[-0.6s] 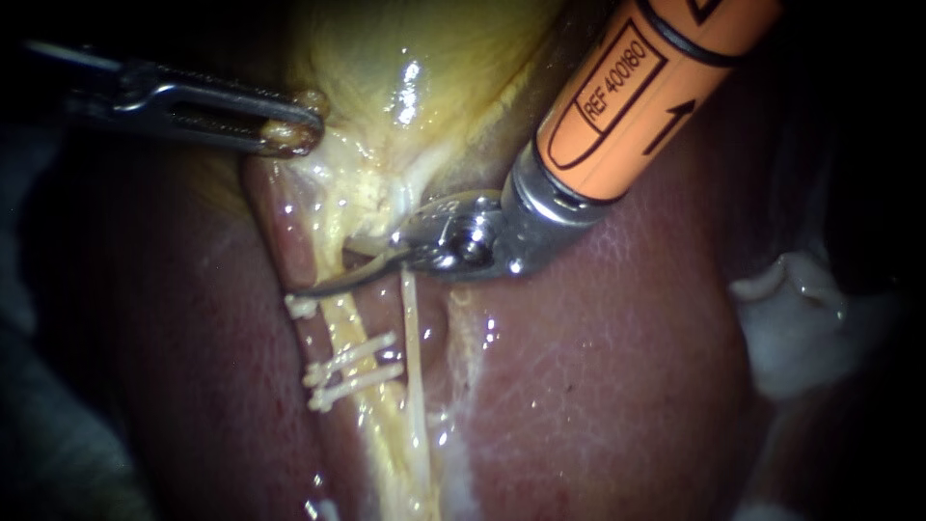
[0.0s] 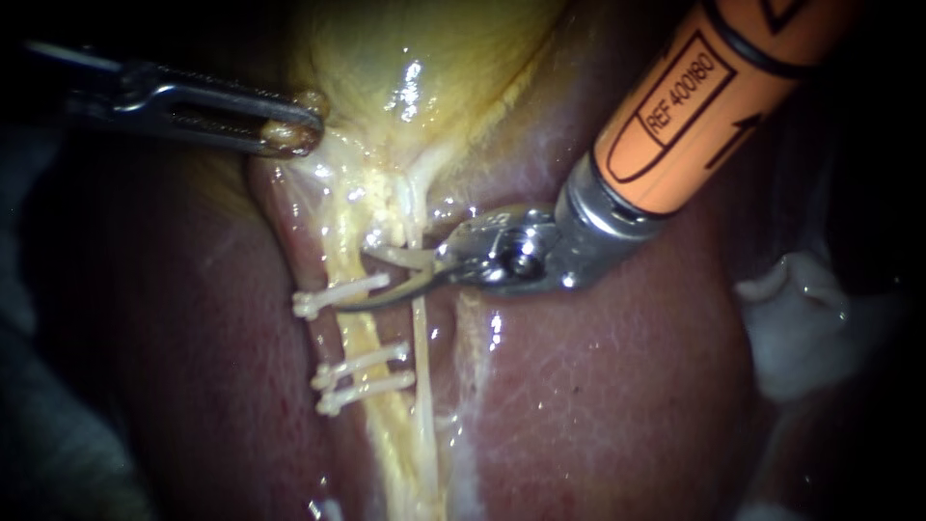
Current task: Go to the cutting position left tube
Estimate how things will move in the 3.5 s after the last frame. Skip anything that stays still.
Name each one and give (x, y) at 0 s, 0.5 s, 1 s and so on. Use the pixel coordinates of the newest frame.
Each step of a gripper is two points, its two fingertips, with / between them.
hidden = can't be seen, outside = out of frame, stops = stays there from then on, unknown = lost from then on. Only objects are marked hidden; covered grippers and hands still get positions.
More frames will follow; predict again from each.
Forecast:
yellowish tube with white clips: (363, 356) (363, 356) (363, 356) (363, 356) (363, 356) (363, 356) (345, 356) (342, 356)
right gripper: (336, 308)/(362, 250) (359, 328)/(370, 265) (382, 348)/(379, 281) (389, 361)/(379, 293) (387, 369)/(375, 305) (374, 379)/(362, 317) (309, 390)/(297, 332) (272, 386)/(258, 330)

